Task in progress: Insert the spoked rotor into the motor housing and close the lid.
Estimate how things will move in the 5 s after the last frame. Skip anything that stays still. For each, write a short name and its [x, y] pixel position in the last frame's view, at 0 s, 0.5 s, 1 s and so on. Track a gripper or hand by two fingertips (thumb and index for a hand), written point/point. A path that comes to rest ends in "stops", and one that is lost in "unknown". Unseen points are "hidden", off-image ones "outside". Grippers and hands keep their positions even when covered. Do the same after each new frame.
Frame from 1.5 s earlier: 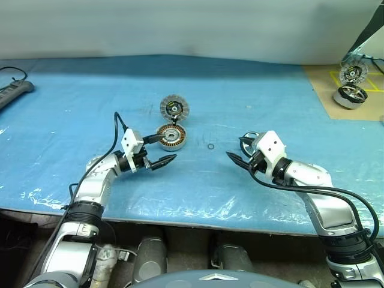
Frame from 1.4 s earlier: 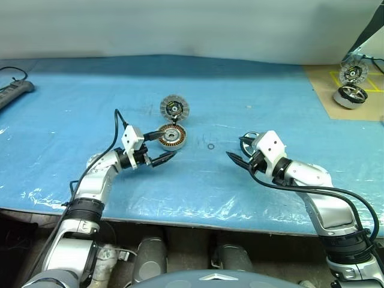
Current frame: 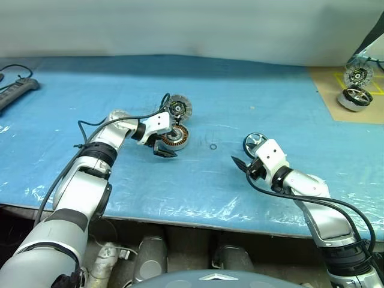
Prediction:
motor housing with copper coils: [175, 137] [175, 137] [176, 137] [177, 137] [176, 138] [178, 140] [185, 151] [185, 154] [184, 157] [184, 157] [181, 158]
round metal lid with circuit board: [178, 107] [179, 107] [179, 107] [179, 107] [179, 108] [181, 111] [193, 121] [192, 124] [191, 126] [188, 126] [187, 127]
left gripper: [177, 134]/[178, 155] [177, 132]/[178, 154] [177, 130]/[178, 151] [177, 129]/[178, 150] [179, 135]/[178, 155] [180, 139]/[179, 156] [187, 148]/[183, 162] [186, 151]/[183, 166] [186, 154]/[183, 171] [183, 154]/[184, 171] [176, 155]/[180, 172]
right gripper: [245, 143]/[231, 156] [246, 144]/[231, 156] [246, 144]/[232, 156] [247, 144]/[232, 157] [248, 146]/[234, 159] [249, 147]/[234, 160] [250, 149]/[235, 161] [247, 150]/[232, 162] [244, 150]/[230, 162] [239, 149]/[225, 161] [230, 144]/[217, 157]

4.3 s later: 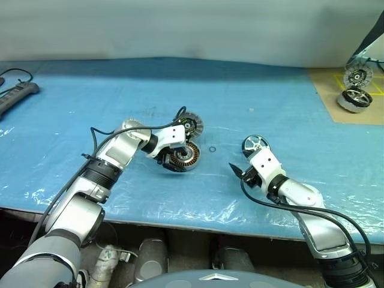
small dark washer: [212, 149] [211, 148] [210, 148] [209, 147] [209, 148] [204, 151] [184, 152] [179, 153] stops
left gripper: [186, 154]/[185, 171] [179, 154]/[181, 172] [172, 155]/[177, 173] [159, 159]/[167, 175] [150, 155]/[158, 169] [152, 152]/[160, 167] [152, 157]/[159, 173] [151, 157]/[159, 174] [154, 159]/[162, 176] [158, 157]/[167, 174] [159, 154]/[167, 171]
right gripper: [243, 151]/[229, 163] [233, 146]/[220, 158] [224, 142]/[212, 154] [215, 142]/[204, 153] [210, 145]/[203, 152] [205, 148]/[201, 153] [185, 148]/[182, 154] [180, 149]/[177, 155] [179, 151]/[176, 157] [178, 150]/[175, 159] [180, 147]/[175, 161]

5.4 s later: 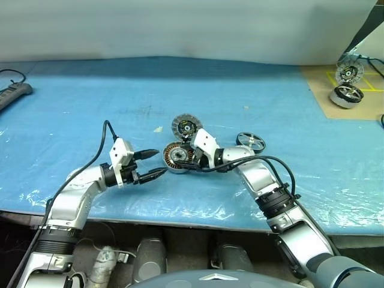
left gripper: [160, 151]/[168, 169] [163, 153]/[171, 170] [163, 150]/[171, 167] [164, 157]/[172, 174] [165, 156]/[173, 173] [166, 155]/[174, 173] [163, 157]/[171, 174] [164, 154]/[172, 172] [168, 151]/[175, 169] [174, 153]/[181, 171] [179, 155]/[185, 172]
right gripper: [181, 145]/[175, 163] [175, 143]/[173, 148] [172, 153]/[171, 157] [172, 143]/[170, 146] [171, 148]/[170, 151] [170, 154]/[169, 157] [170, 153]/[169, 157] [171, 143]/[170, 146] [195, 144]/[194, 147] [236, 134]/[228, 142] [254, 124]/[242, 138]

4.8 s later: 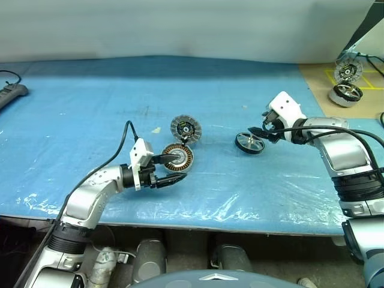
spoked rotor: [250, 143] [250, 144] [249, 145] [241, 147] [211, 151] [188, 150] [182, 151] [177, 154] [177, 156] stops
left gripper: [180, 157]/[187, 175] [176, 159]/[183, 176] [174, 160]/[183, 178] [174, 157]/[183, 175] [168, 152]/[177, 168] [152, 154]/[164, 167] [145, 165]/[156, 180] [158, 158]/[169, 173] [159, 155]/[171, 169] [158, 147]/[170, 160] [158, 148]/[170, 162]
right gripper: [262, 115]/[248, 129] [256, 129]/[244, 142] [255, 137]/[246, 146] [243, 143]/[238, 149] [215, 146]/[211, 154] [191, 146]/[188, 153] [186, 144]/[182, 154] [187, 143]/[181, 162] [183, 145]/[179, 157] [178, 149]/[176, 152] [179, 153]/[177, 157]

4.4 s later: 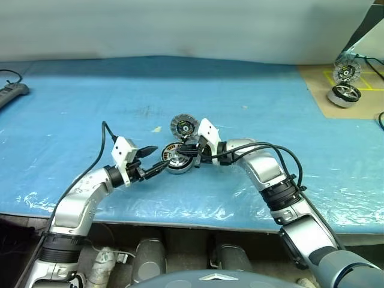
round metal lid with circuit board: [185, 128] [184, 129] [182, 130] [183, 130] [182, 130] [183, 131] [184, 132] [181, 133] [173, 148] [173, 158] [175, 160]
left gripper: [158, 147]/[170, 160] [158, 148]/[170, 161] [158, 149]/[170, 163] [158, 145]/[169, 160] [157, 149]/[168, 163] [157, 151]/[167, 165] [164, 139]/[175, 154] [165, 142]/[176, 158] [166, 154]/[174, 169] [149, 167]/[157, 182] [156, 164]/[164, 180]
right gripper: [178, 148]/[176, 151] [179, 152]/[177, 156] [179, 157]/[177, 161] [169, 149]/[167, 152] [172, 148]/[170, 152] [176, 149]/[175, 152] [208, 154]/[206, 157] [202, 122]/[200, 125] [178, 141]/[176, 144] [170, 151]/[169, 154] [175, 155]/[173, 158]
human hand: outside outside outside [372, 185]/[374, 181] [368, 183]/[371, 180] [370, 185]/[373, 182] [370, 184]/[373, 181] [365, 180]/[368, 178] [364, 179]/[367, 176] [295, 118]/[301, 120] [225, 76]/[229, 82]

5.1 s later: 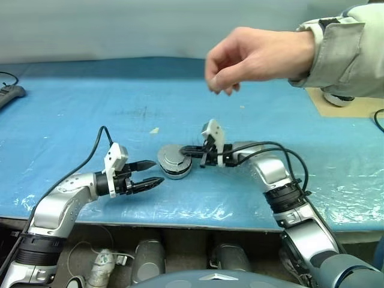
round metal lid with circuit board: [175, 158] [175, 157] [177, 151] [182, 134] [182, 135] [181, 137] [177, 151] [175, 160] stops
right gripper: [181, 148]/[179, 151] [195, 145]/[193, 148] [205, 143]/[203, 146] [205, 143]/[203, 146] [201, 138]/[200, 140] [185, 126]/[183, 129] [168, 138]/[167, 141] [171, 142]/[167, 150] [176, 137]/[168, 156] [178, 143]/[169, 165] [176, 145]/[169, 166]
human hand: [212, 87]/[215, 92] [191, 137]/[184, 130] [177, 162]/[163, 152] [188, 122]/[173, 122] [199, 102]/[194, 92] outside outside outside outside outside outside

